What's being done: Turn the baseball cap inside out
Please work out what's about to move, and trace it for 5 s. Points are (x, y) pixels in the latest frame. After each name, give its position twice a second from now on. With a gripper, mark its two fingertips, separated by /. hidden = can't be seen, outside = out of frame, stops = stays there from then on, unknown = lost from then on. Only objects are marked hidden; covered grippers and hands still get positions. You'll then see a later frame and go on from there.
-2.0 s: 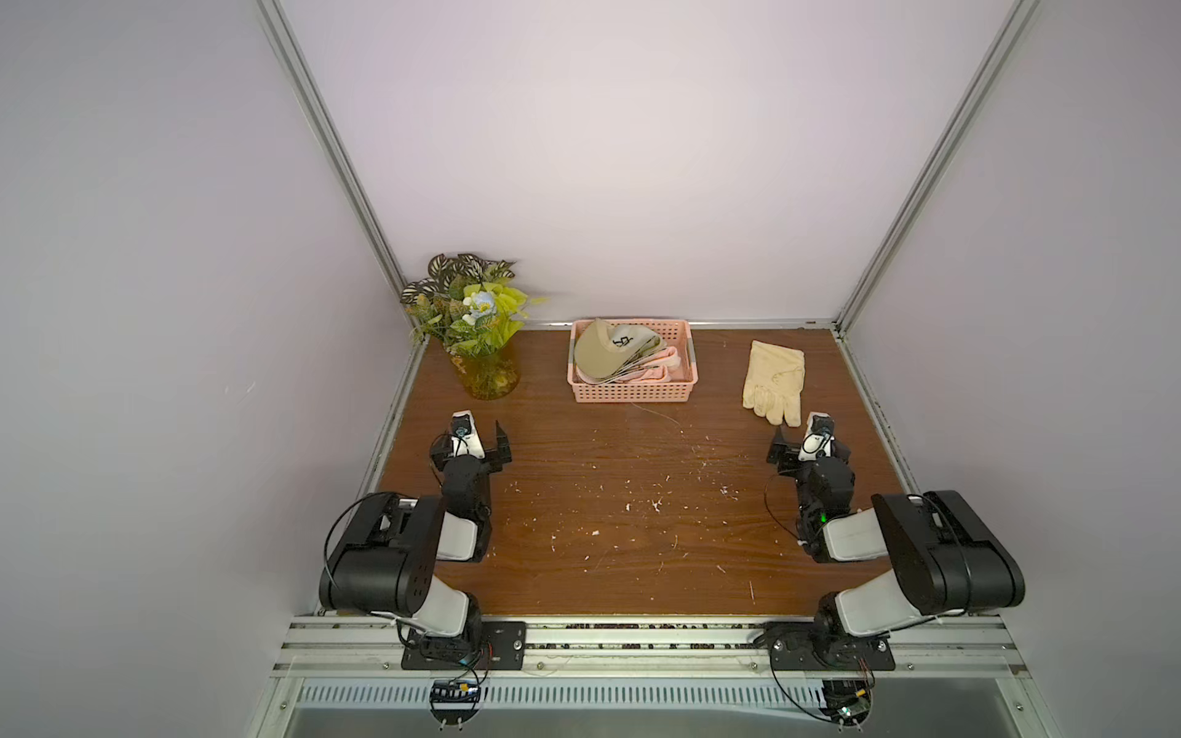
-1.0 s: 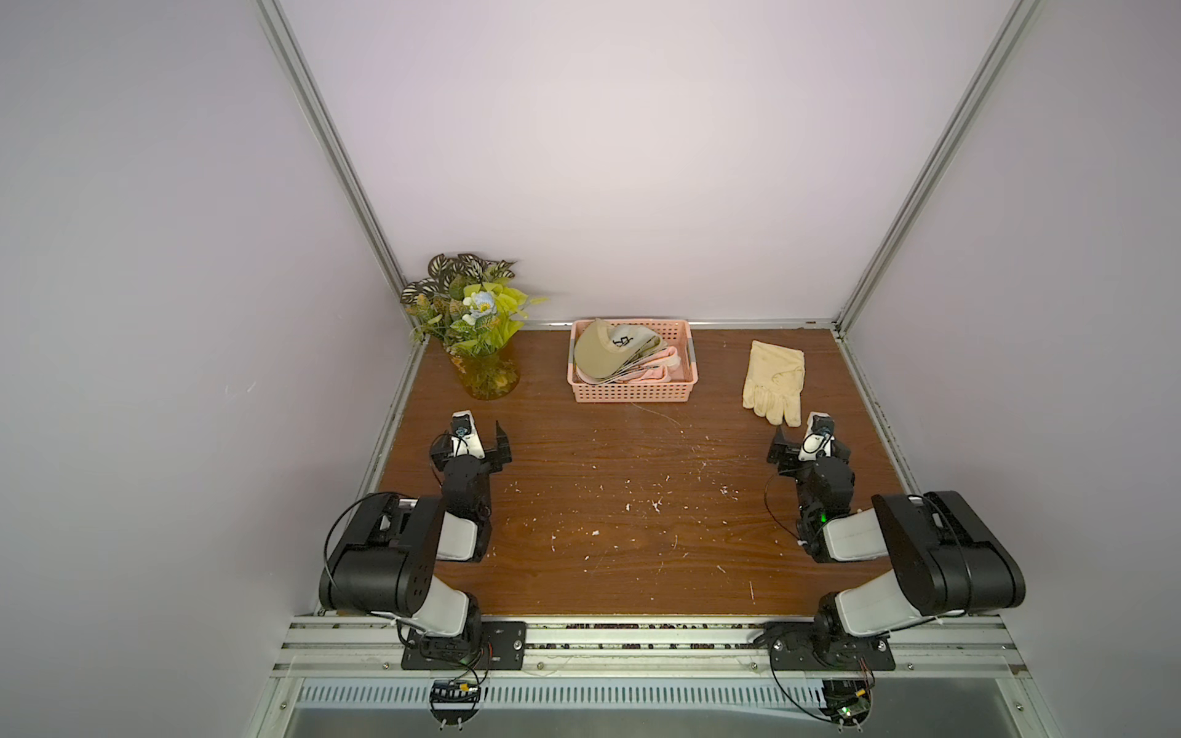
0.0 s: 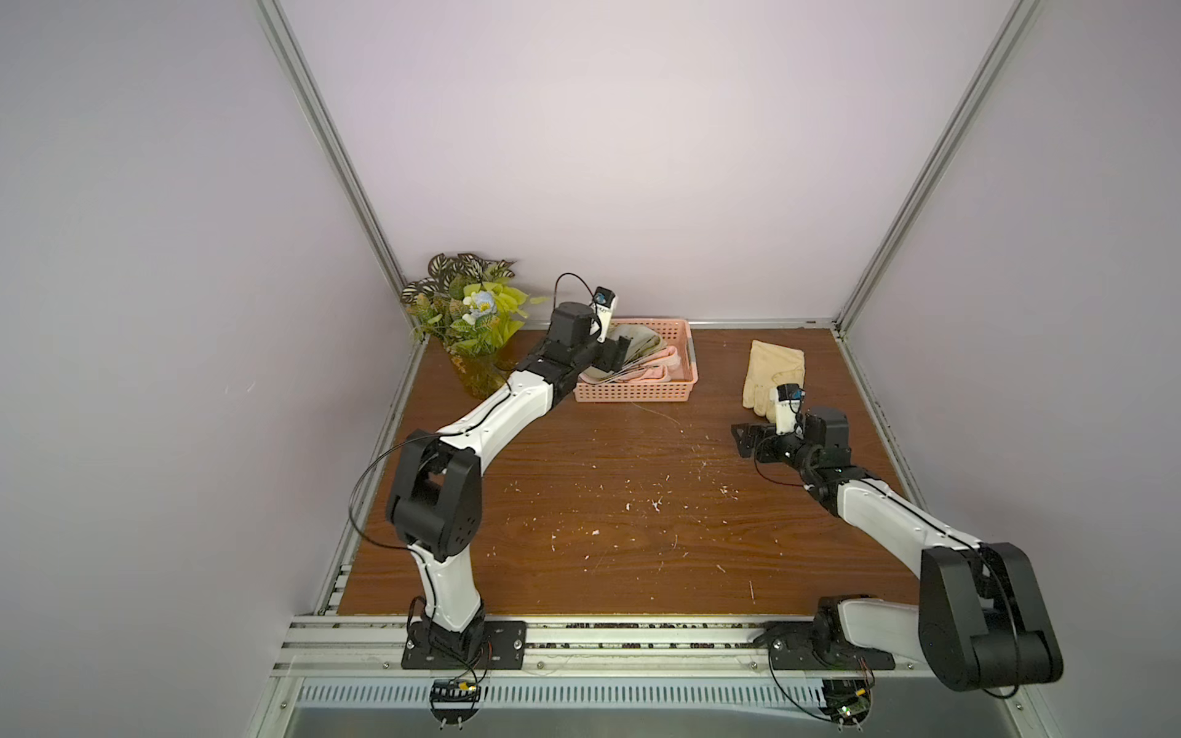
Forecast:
khaki baseball cap: (613, 349) (613, 349) (618, 347) (634, 315) (659, 308) (668, 428) (666, 443) (672, 448) (668, 450) (662, 454) (657, 459)
robot's left gripper: (593, 327)/(627, 341) (631, 339)/(651, 351) (639, 342)/(641, 343) (639, 313)/(641, 314) (650, 292)/(651, 293) (659, 404)/(660, 405) (664, 421)/(665, 421) (633, 422)/(667, 440) (619, 444)/(645, 463) (634, 459)/(635, 460) (625, 464)/(627, 464)
robot's right gripper: (732, 427)/(770, 425) (733, 427)/(771, 425) (734, 427)/(772, 425) (738, 410)/(777, 408) (721, 395)/(752, 382) (694, 416)/(723, 387) (681, 431)/(700, 411) (684, 430)/(685, 429) (681, 434)/(682, 432) (679, 433)/(688, 424) (685, 437)/(711, 422)

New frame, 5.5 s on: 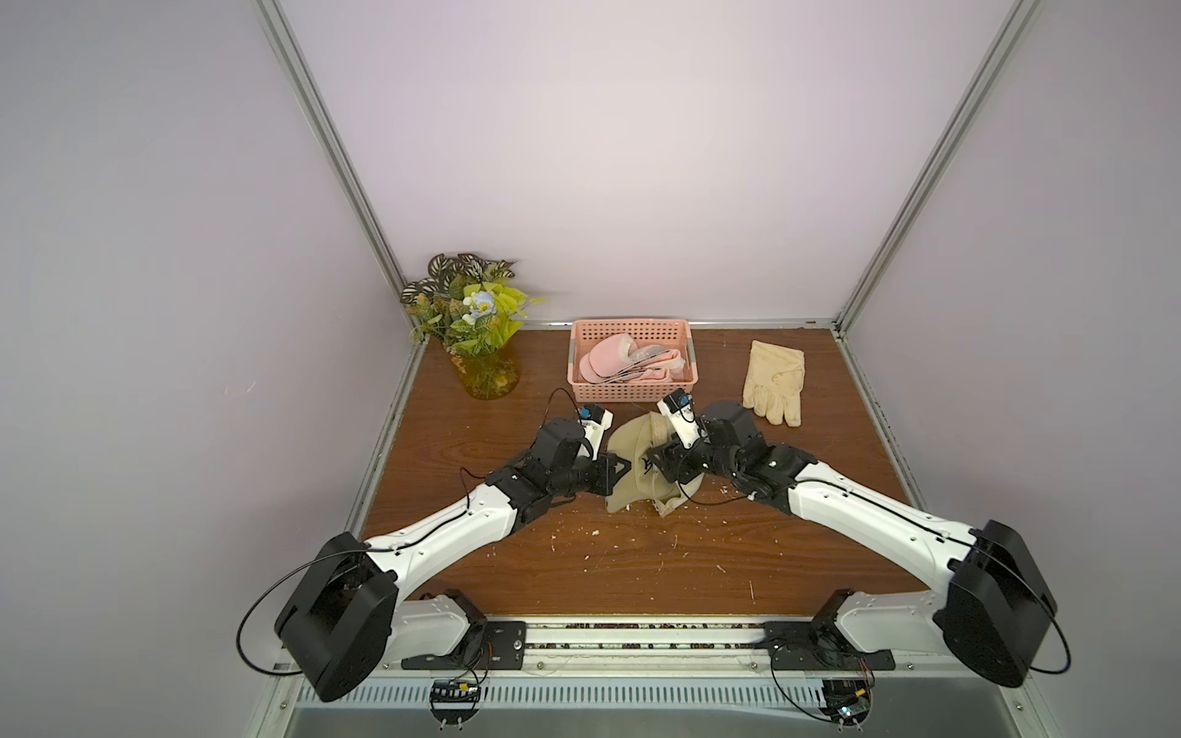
khaki baseball cap: (651, 463) (650, 463) (649, 464) (648, 466) (648, 468) (648, 471) (647, 472) (641, 469) (632, 461) (626, 449) (620, 422)
robot's left gripper: (627, 466)/(629, 467) (623, 470)/(625, 470) (623, 470)/(624, 470) (625, 467)/(627, 467) (621, 467)/(623, 467) (617, 471)/(619, 471) (616, 473)/(618, 473) (613, 473)/(614, 473) (599, 469)/(600, 468) (601, 459)/(602, 458) (604, 429)/(604, 427)
robot's right gripper: (648, 452)/(672, 436) (681, 432)/(697, 427) (689, 433)/(722, 424) (674, 435)/(702, 419) (648, 469)/(666, 456) (649, 448)/(673, 437) (649, 453)/(672, 443) (650, 452)/(653, 450) (669, 447)/(672, 446) (668, 441)/(685, 425) (643, 488)/(661, 444)

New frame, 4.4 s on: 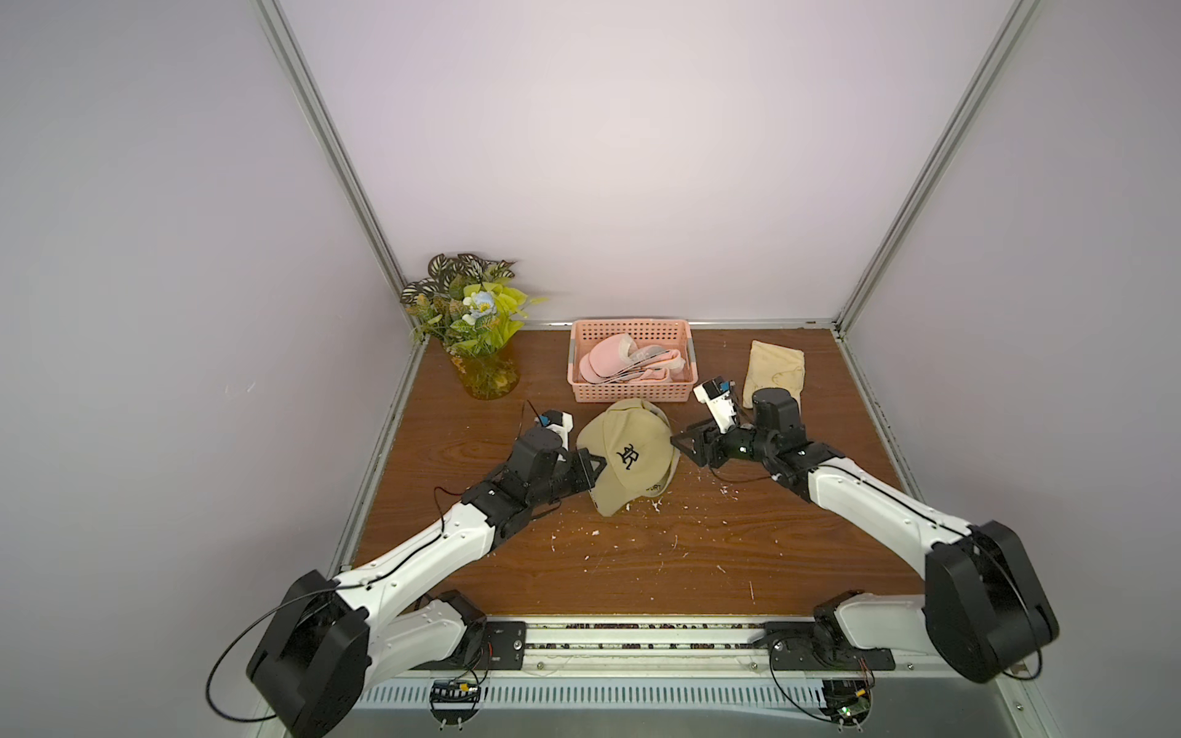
khaki baseball cap: (627, 454) (619, 422) (628, 421) (646, 425) (654, 420) (642, 446) (634, 449) (627, 449) (620, 440) (620, 433) (623, 421)
robot's left gripper: (603, 463)/(604, 463) (601, 432)/(602, 430) (618, 431)/(619, 429) (613, 442)/(629, 405) (578, 404)/(623, 412) (590, 418)/(621, 437) (612, 443)/(613, 444) (601, 441)/(602, 442) (591, 430)/(593, 431) (590, 421)/(591, 422) (590, 418)/(592, 418)
robot's right gripper: (670, 440)/(685, 428) (646, 488)/(663, 444) (636, 474)/(655, 439) (660, 440)/(661, 438) (678, 416)/(679, 414) (662, 440)/(663, 439) (659, 447)/(664, 437) (654, 468)/(661, 449) (651, 475)/(655, 458) (648, 487)/(649, 474) (663, 448)/(664, 447)

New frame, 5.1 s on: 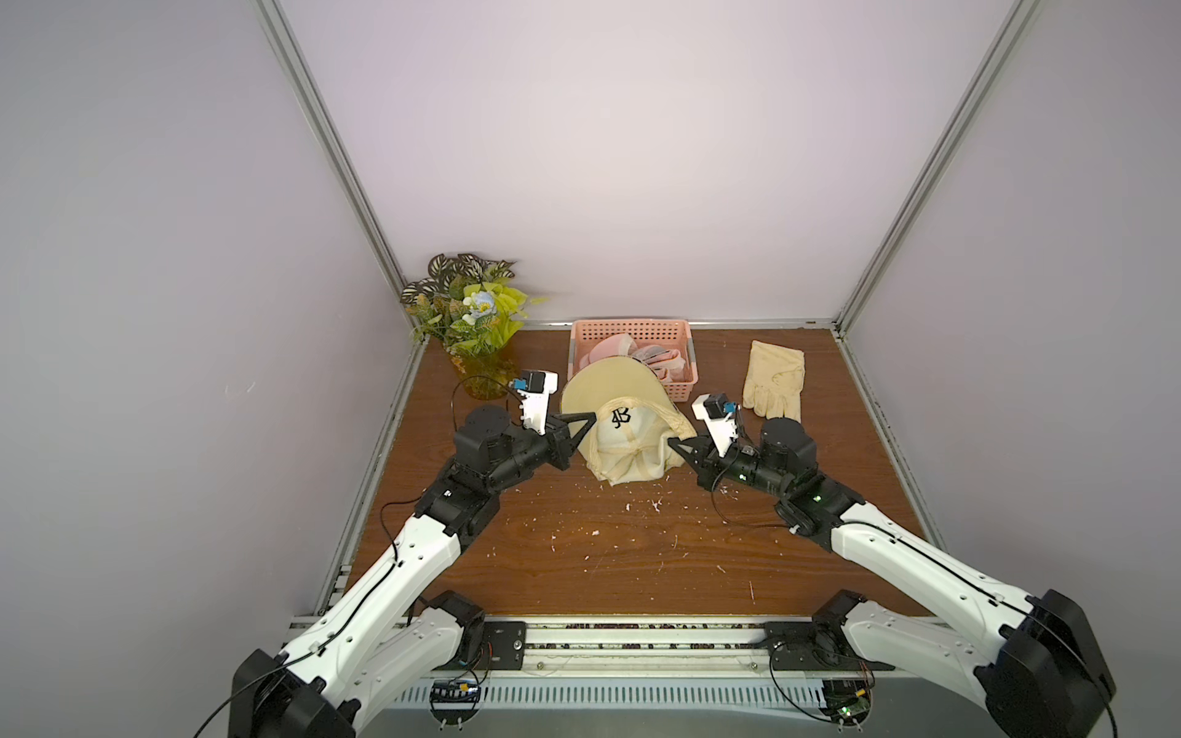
robot's left gripper: (590, 415)/(591, 415) (584, 408)/(586, 408) (572, 413)/(573, 412) (583, 420)/(584, 420) (598, 425)/(599, 425) (605, 425)/(606, 424) (605, 425)/(606, 425) (616, 429)/(618, 429) (619, 429)/(620, 429) (607, 424)/(608, 423) (611, 413)/(612, 413)
robot's right gripper: (669, 440)/(670, 439) (677, 428)/(679, 427) (679, 443)/(686, 440) (677, 454)/(703, 438) (650, 470)/(669, 450) (622, 469)/(640, 450) (616, 479)/(635, 456) (637, 427)/(650, 418) (628, 435)/(642, 425) (642, 449)/(670, 431) (638, 455)/(666, 432)

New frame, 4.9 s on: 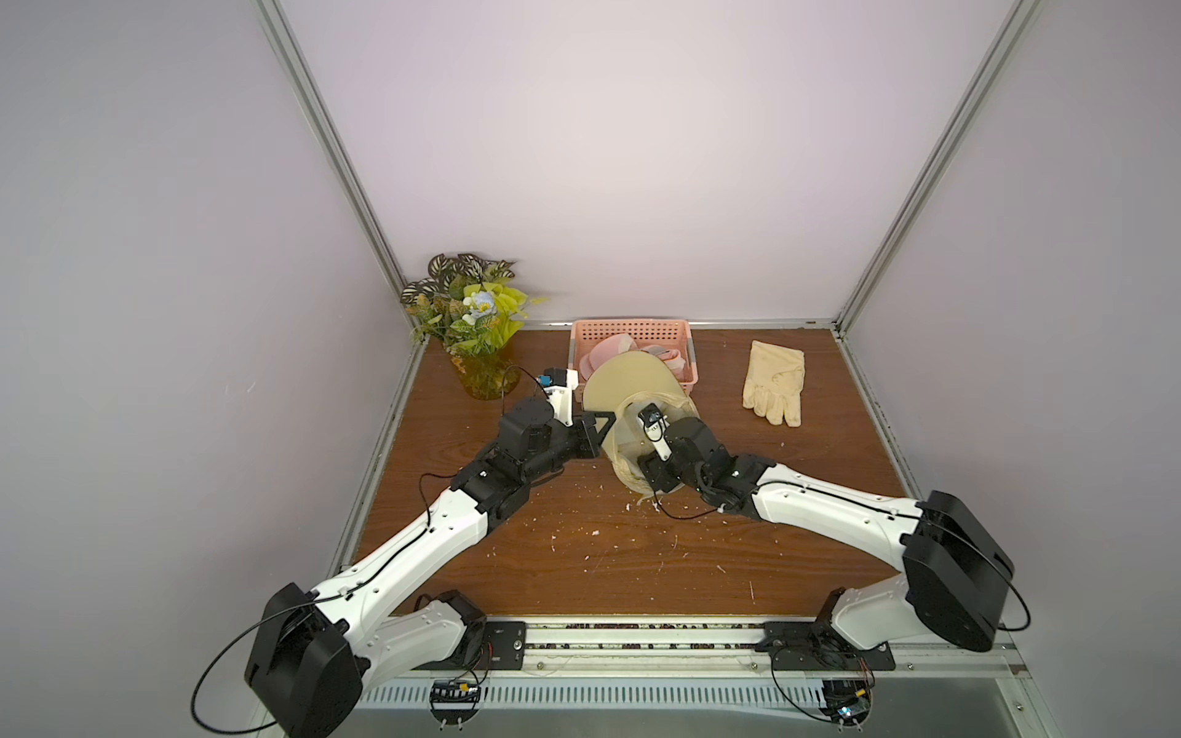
khaki baseball cap: (640, 417) (638, 415) (640, 406) (645, 409) (651, 408) (655, 417) (654, 412) (641, 398) stops
robot's left gripper: (611, 417)/(612, 417) (610, 414)/(612, 413) (614, 405)/(615, 405) (616, 396)/(618, 396) (621, 396)/(623, 396) (625, 405)/(626, 405) (622, 402)/(624, 402) (611, 390)/(613, 391) (610, 392)/(611, 393) (616, 396)/(617, 397) (621, 400)/(622, 402)
robot's right gripper: (639, 459)/(667, 437) (638, 470)/(659, 443) (637, 484)/(650, 464) (638, 491)/(639, 488) (641, 475)/(657, 451) (644, 434)/(666, 419) (653, 437)/(680, 421) (648, 418)/(676, 401) (688, 388)/(700, 394) (697, 384)/(702, 396) (696, 383)/(700, 396)

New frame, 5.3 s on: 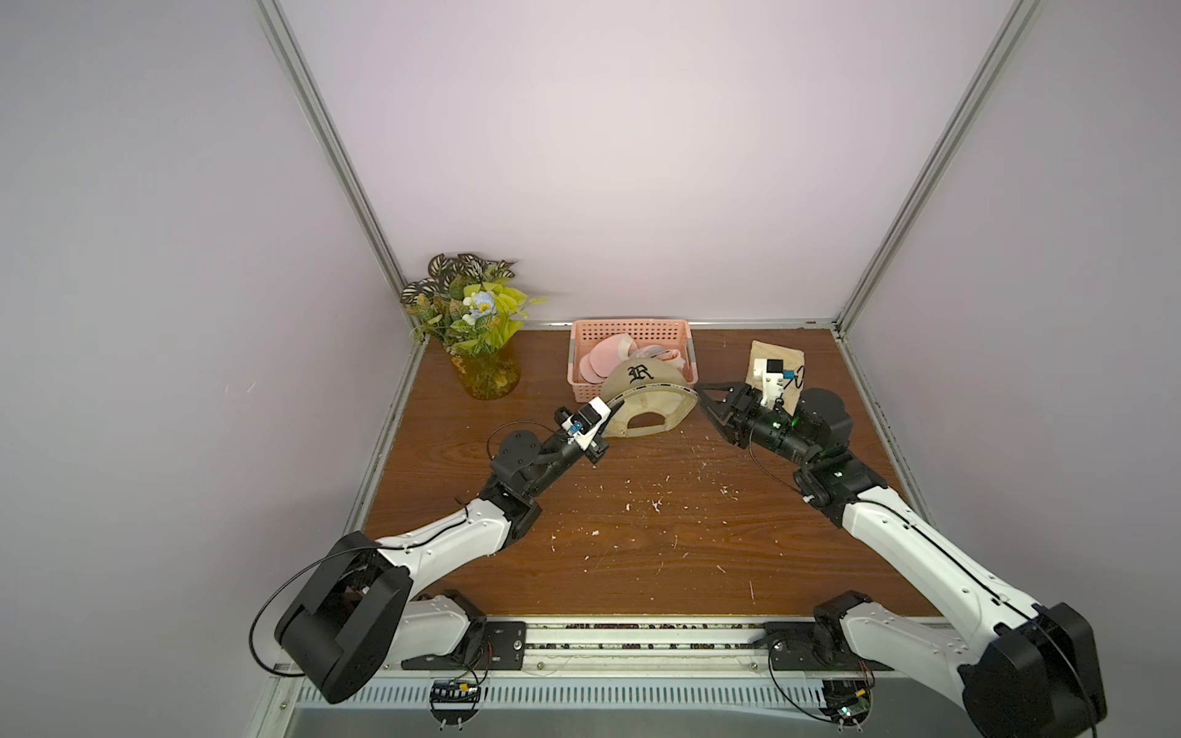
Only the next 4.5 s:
khaki baseball cap: (648, 397) (650, 402) (655, 410) (648, 430) (586, 451) (575, 468) (571, 476) (555, 483) (547, 491) (548, 492)
robot's left gripper: (619, 399)/(621, 401) (626, 403)/(627, 405) (615, 412)/(638, 448) (561, 411)/(598, 435) (523, 418)/(563, 418) (515, 423)/(554, 418) (522, 427)/(561, 423) (523, 427)/(561, 423) (526, 429)/(566, 425) (566, 392)/(602, 400)
robot's right gripper: (695, 387)/(698, 402) (689, 390)/(693, 403) (691, 397)/(691, 398) (671, 409)/(672, 410) (595, 432)/(596, 431) (592, 455)/(593, 455) (602, 460)/(603, 460) (570, 467)/(571, 466) (573, 484)/(597, 472) (655, 437)/(686, 431)

